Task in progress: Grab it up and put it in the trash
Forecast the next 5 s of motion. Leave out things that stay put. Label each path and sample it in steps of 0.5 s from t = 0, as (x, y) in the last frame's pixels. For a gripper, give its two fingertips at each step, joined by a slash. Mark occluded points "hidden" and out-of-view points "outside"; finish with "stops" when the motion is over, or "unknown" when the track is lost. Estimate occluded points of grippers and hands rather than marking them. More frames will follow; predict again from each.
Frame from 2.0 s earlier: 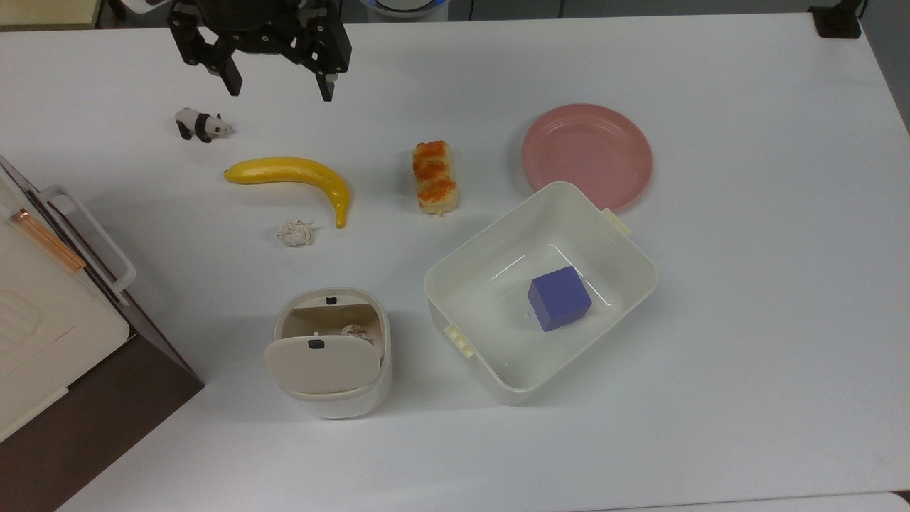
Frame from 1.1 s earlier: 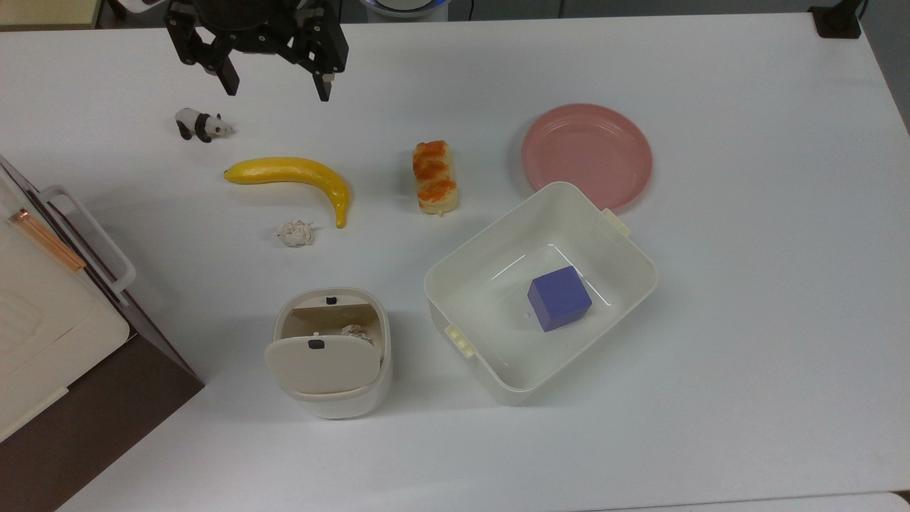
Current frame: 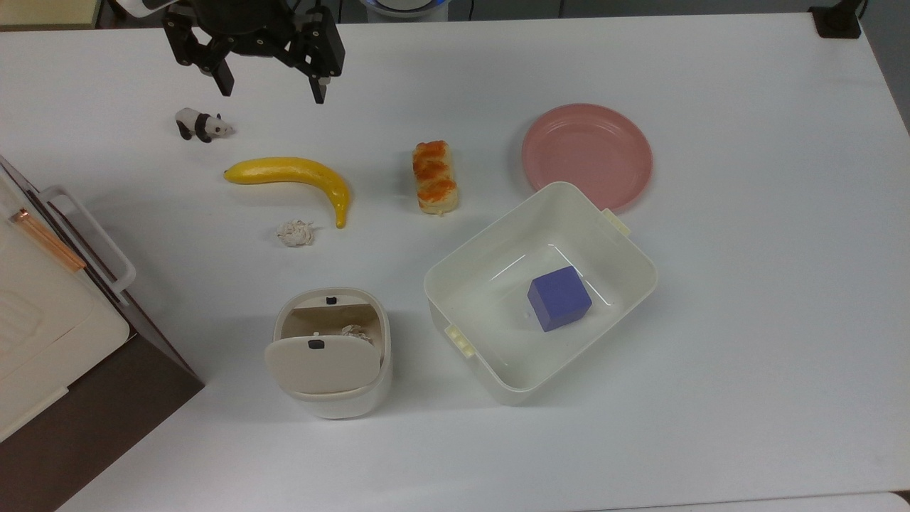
gripper: (233, 89)/(317, 96) (235, 90)/(319, 96) (235, 90)/(319, 96) (236, 91)/(320, 97) (240, 113)/(323, 119) (243, 143)/(322, 151) (259, 182)/(330, 189) (276, 216)/(338, 224) (281, 226)/(337, 234) (276, 227)/(328, 235) (277, 230)/(313, 236)

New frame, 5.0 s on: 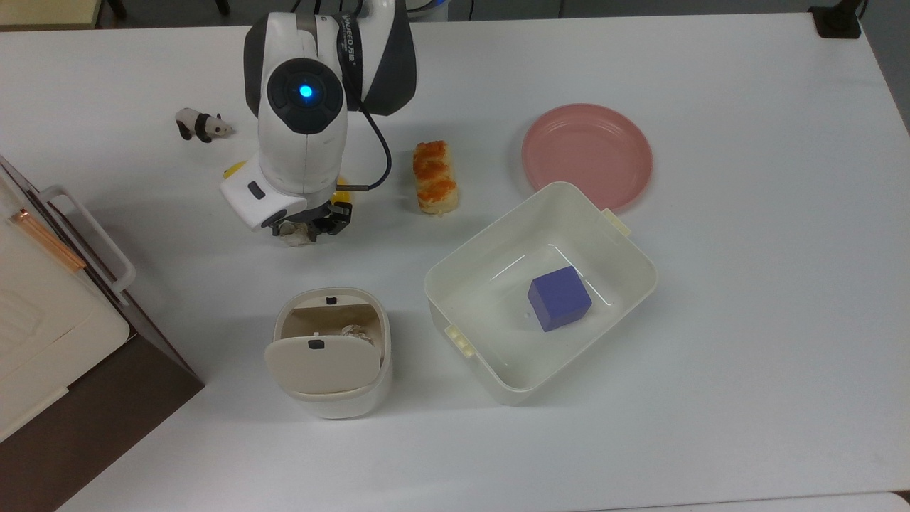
crumpled white paper ball: (297, 233) (289, 244) (276, 244) (284, 238) (290, 253) (324, 307) hidden hidden hidden hidden hidden
gripper: (277, 230)/(314, 236) (286, 239)/(295, 241) (277, 241)/(281, 242) (281, 232)/(286, 233) (281, 243)/(286, 244) (322, 300)/(327, 302) (315, 302)/(336, 308) (291, 291)/(356, 311) (268, 257)/(335, 276) (232, 145)/(313, 150) (208, 119)/(289, 125)

